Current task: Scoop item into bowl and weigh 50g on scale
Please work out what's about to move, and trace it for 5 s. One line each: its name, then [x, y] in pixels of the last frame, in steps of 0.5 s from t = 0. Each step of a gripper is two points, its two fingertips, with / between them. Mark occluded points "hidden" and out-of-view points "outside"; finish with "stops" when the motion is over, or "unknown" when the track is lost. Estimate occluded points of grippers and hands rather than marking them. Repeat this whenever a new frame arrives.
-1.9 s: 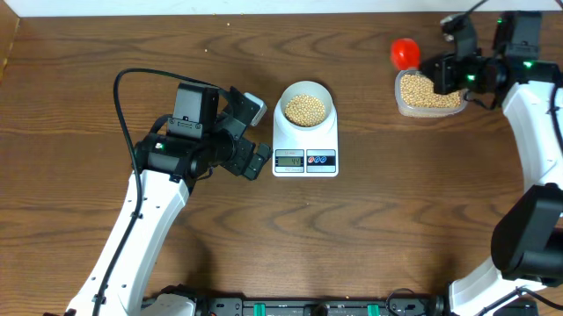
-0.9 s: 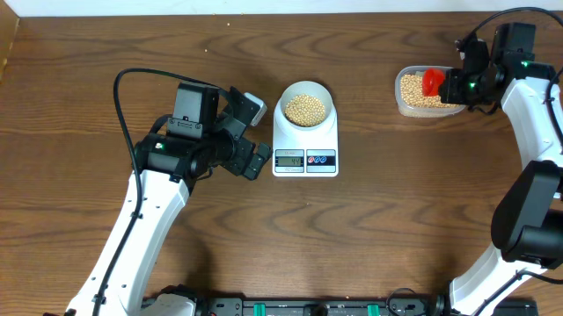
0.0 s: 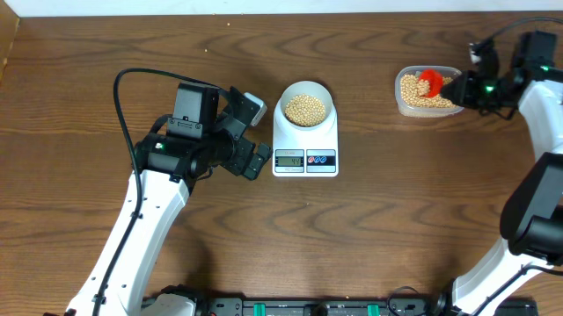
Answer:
red measuring scoop: [435, 85] [439, 73] [387, 70] [348, 78] [328, 92] [321, 97] [318, 95] [315, 94] stops
robot's right gripper: [444, 91]/[444, 91] [451, 81]/[451, 81] [403, 77]/[403, 77] [360, 84]/[360, 84] [342, 99]/[342, 99] [332, 105]/[332, 105] [330, 103]/[330, 103] [329, 98]/[329, 98] stops

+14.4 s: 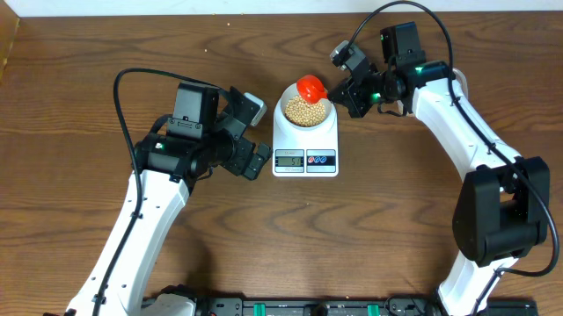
red measuring scoop: [316, 90] [317, 90] [316, 92] [314, 95] [312, 98] [310, 99] [314, 95] [315, 89] [347, 72] [422, 61] [460, 72]
robot's right gripper: [330, 96]/[330, 96] [330, 96]/[330, 96] [326, 99]/[326, 99] [327, 101]/[327, 101] [322, 104]/[322, 104] [319, 106]/[319, 106] [329, 99]/[329, 99] [332, 94]/[332, 94] [353, 79]/[353, 79] [446, 77]/[446, 77] [461, 83]/[461, 83]

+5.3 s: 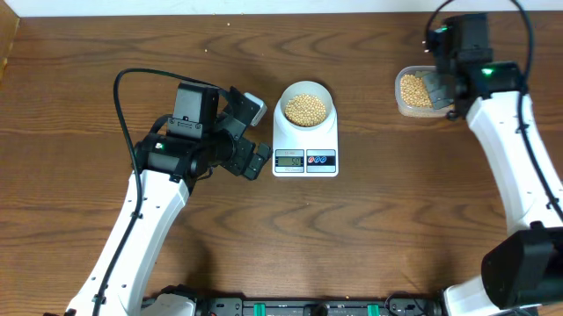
robot's right gripper: [452, 81]/[452, 81] [454, 79]/[454, 79] [438, 92]/[439, 94] [414, 92]/[441, 123] [391, 127]/[425, 144] [420, 156]/[467, 158] [459, 178]/[520, 180] [436, 162]/[488, 161] [424, 173]/[471, 172] [415, 178]/[462, 174] [415, 178]/[462, 174]

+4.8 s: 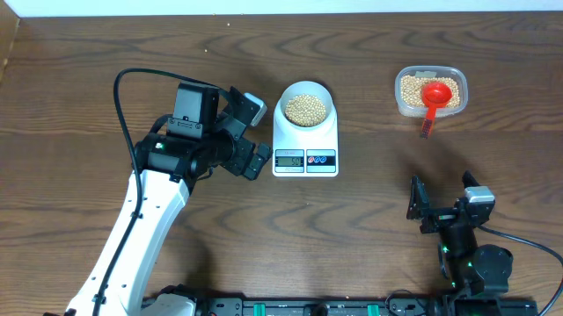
robot's left gripper: [234, 131]/[270, 154] [234, 131]/[270, 154] [232, 137]/[268, 160] [185, 139]/[231, 159] [164, 152]/[213, 163] [164, 169]/[212, 174] [163, 176]/[210, 180] stops

